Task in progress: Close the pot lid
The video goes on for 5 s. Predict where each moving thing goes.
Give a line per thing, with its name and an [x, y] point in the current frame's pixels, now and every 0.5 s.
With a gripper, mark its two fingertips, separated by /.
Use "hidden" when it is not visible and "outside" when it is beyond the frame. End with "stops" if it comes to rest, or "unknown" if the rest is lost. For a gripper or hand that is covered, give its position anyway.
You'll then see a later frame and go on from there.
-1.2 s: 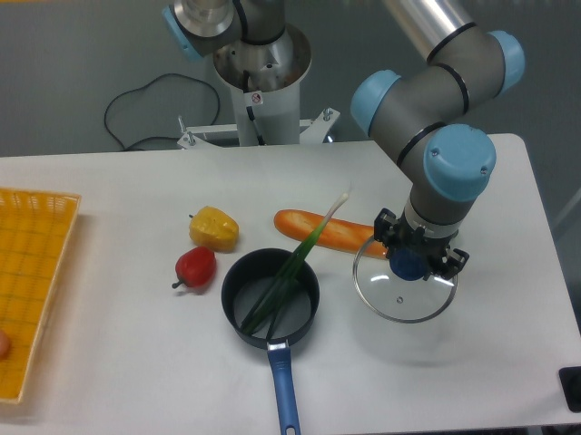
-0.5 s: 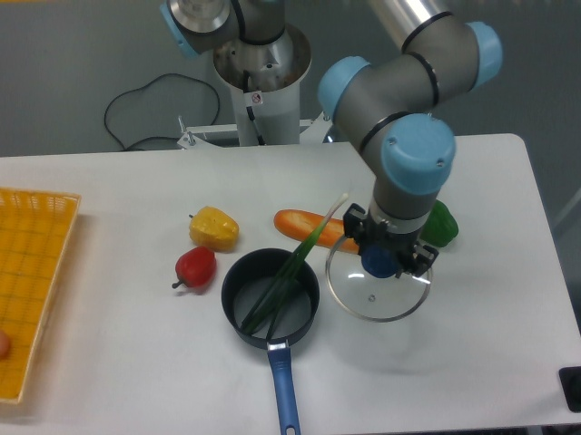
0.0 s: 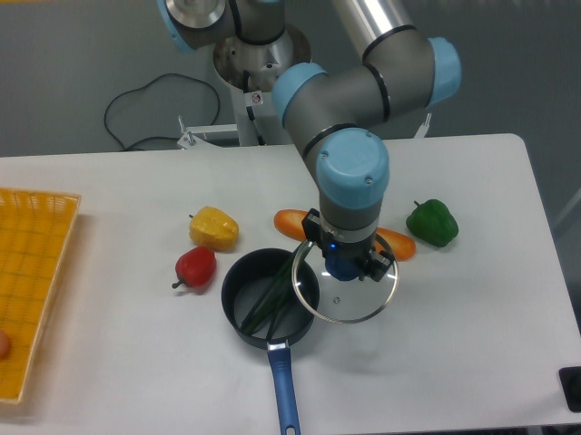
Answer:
glass lid with blue knob: [345, 275] [322, 266] [303, 270] [283, 275] [278, 280] [274, 284] [272, 288] stops
gripper: [354, 272]/[338, 262] [331, 261]/[316, 251] [308, 269]/[294, 259] [289, 274]/[274, 265] [283, 280]/[268, 271] [279, 285]/[264, 276] [278, 286]/[263, 278] [277, 288]/[263, 279] [274, 292]/[260, 283] [280, 295]/[254, 279] [284, 297]/[250, 276]

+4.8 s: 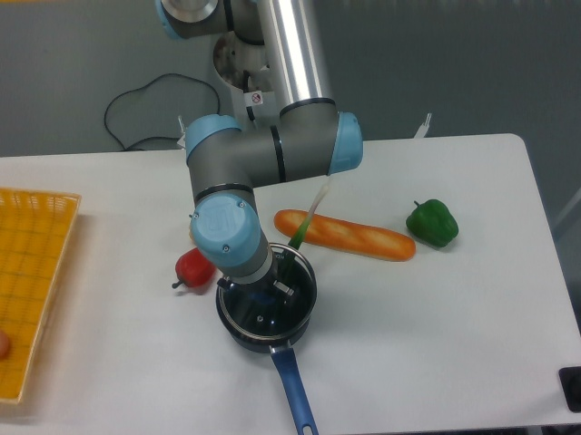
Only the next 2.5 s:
gripper: [282, 297]/[251, 278] [284, 297]/[249, 276] [289, 296]/[247, 271] [311, 284]/[266, 259] [371, 258]/[324, 233] [412, 247]/[366, 218]

